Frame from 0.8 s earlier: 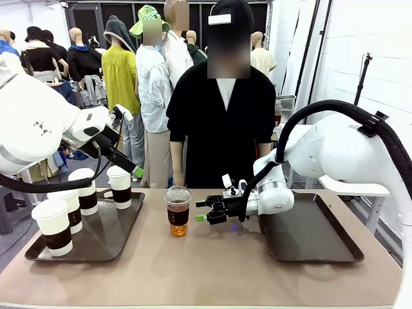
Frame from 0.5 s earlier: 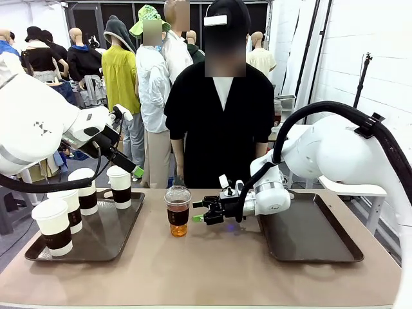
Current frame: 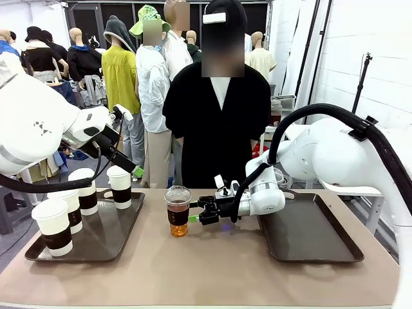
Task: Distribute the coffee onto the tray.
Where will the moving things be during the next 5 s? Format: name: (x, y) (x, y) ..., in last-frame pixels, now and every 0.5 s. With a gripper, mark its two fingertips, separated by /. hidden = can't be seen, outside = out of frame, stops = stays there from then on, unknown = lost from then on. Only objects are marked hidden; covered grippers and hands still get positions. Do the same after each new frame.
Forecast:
clear lidded cup of iced coffee: (178, 211) (176, 211) (177, 211) (176, 211) (174, 212) (172, 211) (177, 208) (201, 205) (222, 203) (231, 202) (239, 203)
robot's right gripper: (187, 207)/(187, 219) (182, 207)/(182, 219) (176, 210)/(177, 221) (170, 214)/(173, 225) (169, 214)/(171, 225) (166, 216)/(167, 223) (165, 209)/(168, 216) (186, 208)/(190, 214) (218, 206)/(221, 213) (227, 205)/(230, 212) (232, 206)/(234, 213)

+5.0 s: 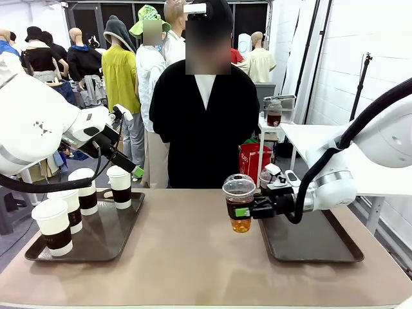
clear lidded cup of iced coffee: (239, 203) (267, 201) (278, 202) (279, 203) (280, 206) (279, 208) (279, 210) (279, 211) stops
robot's right gripper: (232, 206)/(234, 213) (258, 204)/(261, 211) (269, 204)/(272, 211) (272, 204)/(275, 211) (271, 208)/(274, 213) (270, 212)/(273, 217) (269, 213)/(272, 218) (271, 213)/(275, 219) (276, 214)/(280, 221) (287, 219)/(290, 226) (292, 221)/(294, 228)

